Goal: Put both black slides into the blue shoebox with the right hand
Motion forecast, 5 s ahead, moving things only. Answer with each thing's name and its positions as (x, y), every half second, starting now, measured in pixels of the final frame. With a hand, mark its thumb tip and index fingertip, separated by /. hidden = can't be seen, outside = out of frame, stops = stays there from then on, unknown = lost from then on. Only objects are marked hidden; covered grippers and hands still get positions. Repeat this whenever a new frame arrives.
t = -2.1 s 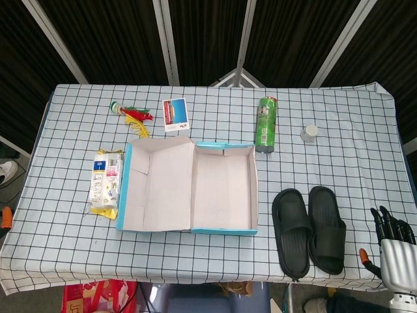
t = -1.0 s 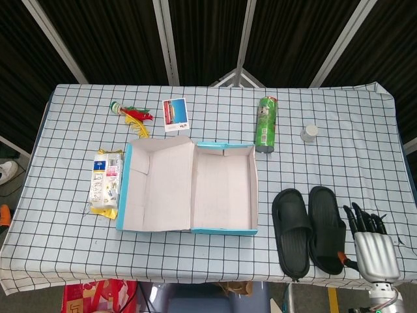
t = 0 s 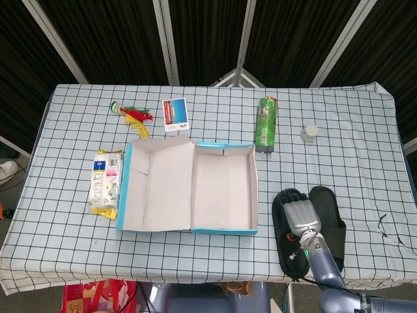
black slide: (292, 233) (293, 238) (291, 238) (292, 235) (298, 227) (284, 213) (253, 195) (241, 174) (230, 170) (223, 182) (223, 185)
right robot hand: (287, 234)/(278, 196) (289, 229)/(285, 199) (287, 226)/(285, 204) (290, 223)/(289, 201) (296, 213)/(295, 192) (284, 199)/(283, 177) (254, 183)/(253, 159) (247, 167)/(245, 140) (240, 167)/(240, 133) (230, 178)/(232, 150) (229, 181)/(231, 156)

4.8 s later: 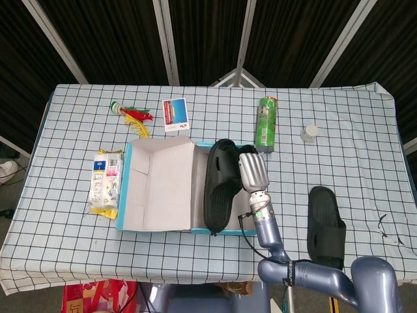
black slide: (222, 185) (225, 184) (222, 183) (222, 188) (221, 192) (222, 194) (224, 193) (225, 193) stops
blue shoebox: (188, 187) (188, 187) (188, 187) (188, 191) (187, 194) (188, 196) (189, 196) (191, 194) stops
right robot hand: (228, 182)/(230, 156) (230, 181)/(232, 156) (227, 182)/(229, 156) (227, 186)/(229, 160) (225, 190)/(227, 164) (225, 191)/(227, 166) (226, 190)/(229, 161) (227, 190)/(230, 157) (229, 194)/(228, 156) (233, 190)/(233, 147) (295, 173)/(310, 127)

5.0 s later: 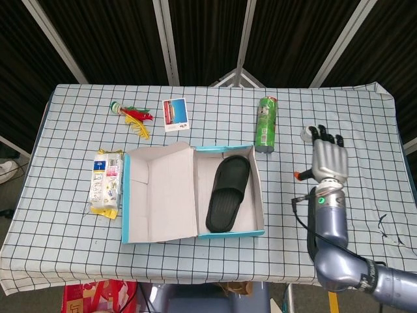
black slide: (326, 231) (326, 231) (326, 231) (326, 231) (325, 229) (321, 228) (320, 228) (320, 228) (321, 227) (323, 222) (320, 207)
right robot hand: (295, 173)/(310, 127) (320, 222)/(336, 179) (340, 258)/(357, 219) (334, 261)/(350, 222) (331, 257)/(345, 218) (323, 255)/(339, 216) (323, 255)/(338, 218) (327, 256)/(339, 220) (325, 254)/(337, 222) (326, 248)/(338, 218) (325, 234)/(336, 202)

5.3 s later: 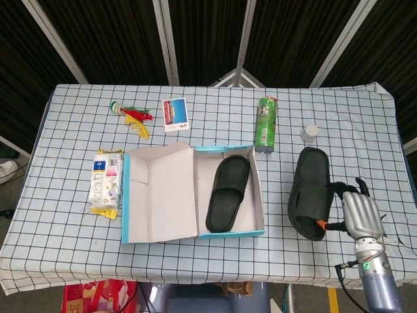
black slide: (310, 194) (261, 190) (239, 187) (236, 187) (235, 185) (237, 191) (239, 188) (239, 189) (240, 191) stops
right robot hand: (318, 221)/(328, 186) (272, 212)/(277, 176) (250, 207)/(255, 172) (246, 207)/(251, 173) (244, 205)/(250, 173) (244, 211)/(251, 178) (246, 208)/(252, 177) (247, 212)/(253, 179) (248, 214)/(252, 175) (252, 216)/(255, 175) (247, 201)/(249, 174)

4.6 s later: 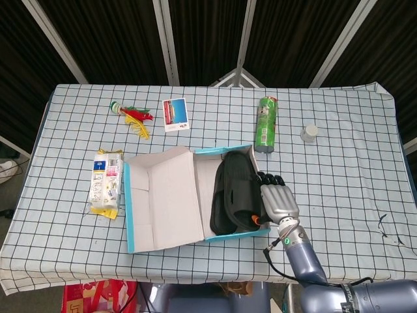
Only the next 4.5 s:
right robot hand: (253, 217)/(256, 175) (246, 197)/(248, 174) (240, 185)/(241, 174) (235, 188)/(236, 178) (236, 190)/(236, 181) (237, 192)/(236, 184) (235, 193)/(234, 184) (232, 192)/(232, 182) (257, 197)/(257, 185) (292, 205)/(290, 190)

